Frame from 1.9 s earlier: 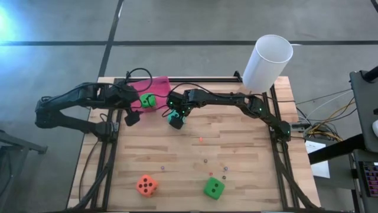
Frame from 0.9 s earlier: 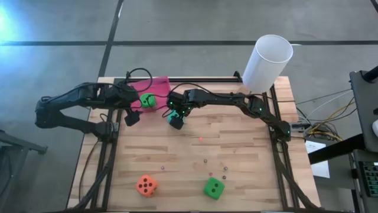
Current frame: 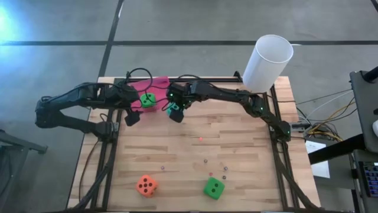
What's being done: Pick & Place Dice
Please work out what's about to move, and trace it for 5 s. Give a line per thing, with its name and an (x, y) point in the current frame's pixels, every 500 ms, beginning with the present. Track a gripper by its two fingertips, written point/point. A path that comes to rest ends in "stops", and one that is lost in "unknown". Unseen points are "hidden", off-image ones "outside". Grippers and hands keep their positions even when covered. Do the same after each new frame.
turquoise die: (174, 109) (172, 101) (167, 92) (166, 92) (165, 94) stops
robot's right gripper: (174, 113)/(179, 104) (173, 105)/(177, 94) (165, 94)/(166, 84) (167, 96)/(168, 86) (167, 99)/(168, 87) (166, 101)/(167, 88) (167, 98)/(168, 85) (176, 99)/(176, 86) (187, 102)/(185, 86) (197, 110)/(194, 93) (200, 114)/(196, 97)

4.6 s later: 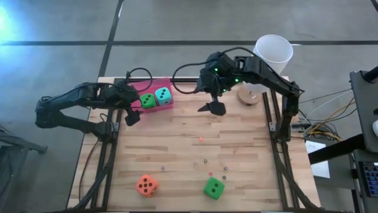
robot's left gripper: (137, 97)/(143, 111) (138, 100)/(144, 115) (144, 116)/(144, 132) (147, 136)/(142, 154) (148, 153)/(140, 171) (147, 164)/(137, 182) (147, 163)/(137, 181) (143, 159)/(133, 176) stops
robot's right gripper: (199, 111)/(194, 94) (201, 114)/(197, 98) (205, 120)/(201, 104) (205, 127)/(201, 111) (208, 140)/(202, 123) (215, 141)/(206, 123) stops

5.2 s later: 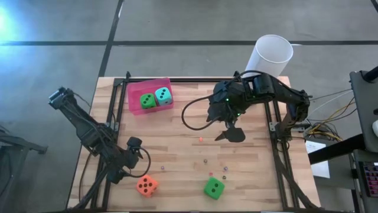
robot's left gripper: (143, 158)/(134, 175) (146, 164)/(137, 181) (149, 170)/(139, 188) (149, 178)/(140, 195) (151, 178)/(141, 195) (151, 178)/(141, 194) (151, 178)/(142, 195) (150, 179)/(140, 196) (150, 182)/(141, 198) (148, 181)/(139, 198) (146, 177)/(136, 193)

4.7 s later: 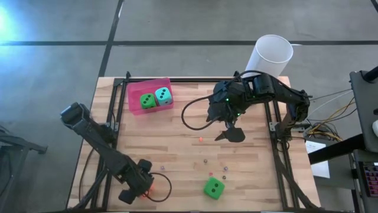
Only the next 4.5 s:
orange die: (145, 188) (144, 188) (144, 188) (144, 188) (144, 187) (145, 185) (145, 178) stops
robot's left gripper: (146, 178)/(138, 195) (145, 177)/(134, 194) (146, 179)/(136, 195) (146, 178)/(136, 194) (147, 178)/(137, 193) (147, 172)/(138, 188) (146, 165)/(139, 182) stops

